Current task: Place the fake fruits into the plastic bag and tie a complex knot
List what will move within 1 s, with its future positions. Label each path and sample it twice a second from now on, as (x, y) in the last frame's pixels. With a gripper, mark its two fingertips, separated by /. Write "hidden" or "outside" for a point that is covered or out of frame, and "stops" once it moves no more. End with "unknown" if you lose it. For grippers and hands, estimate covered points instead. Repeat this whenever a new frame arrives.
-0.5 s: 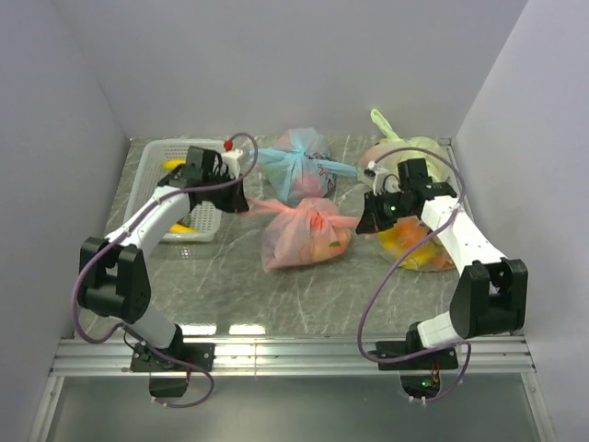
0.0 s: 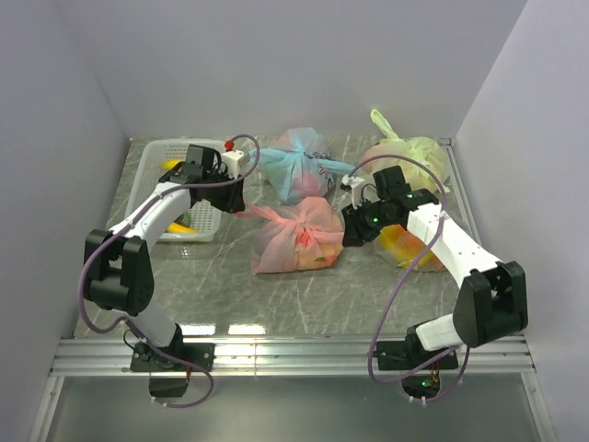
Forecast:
robot's left gripper: (238, 205)/(244, 208) (224, 157)/(248, 166) (195, 155)/(221, 153)
robot's right gripper: (344, 244)/(349, 239) (341, 206)/(360, 191) (356, 175)/(378, 174)

